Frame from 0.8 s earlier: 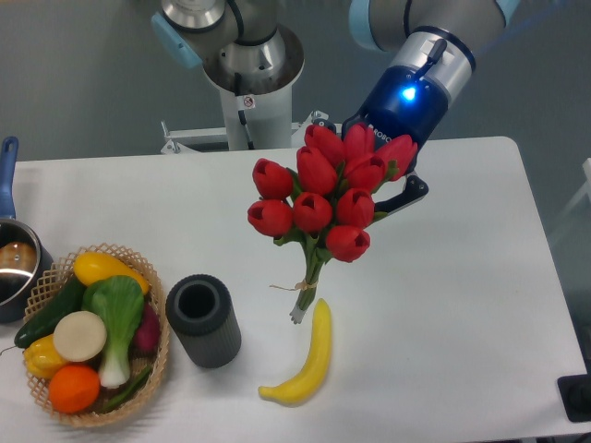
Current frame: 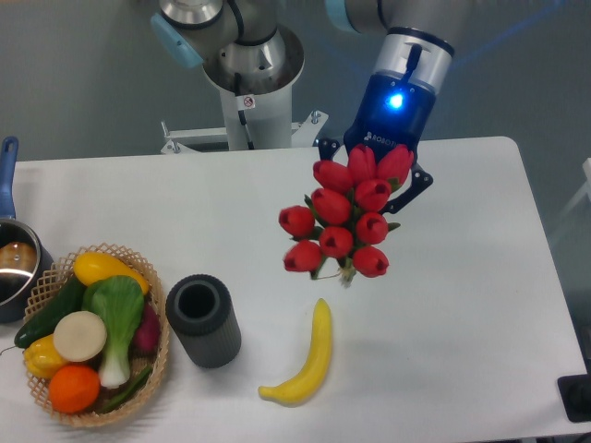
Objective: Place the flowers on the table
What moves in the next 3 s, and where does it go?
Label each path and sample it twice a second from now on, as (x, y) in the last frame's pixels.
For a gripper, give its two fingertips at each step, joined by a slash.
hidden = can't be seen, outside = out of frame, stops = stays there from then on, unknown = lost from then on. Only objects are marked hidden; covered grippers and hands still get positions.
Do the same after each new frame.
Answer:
red tulip bouquet: (346, 217) (366, 231) (385, 245) (400, 260) (405, 279) (416, 289) (420, 292)
gripper: (362, 241)/(339, 233) (397, 225)/(376, 223) (412, 227)/(393, 226) (414, 247)/(396, 245) (417, 265)/(398, 262) (443, 268)/(403, 263) (504, 249)/(449, 249)

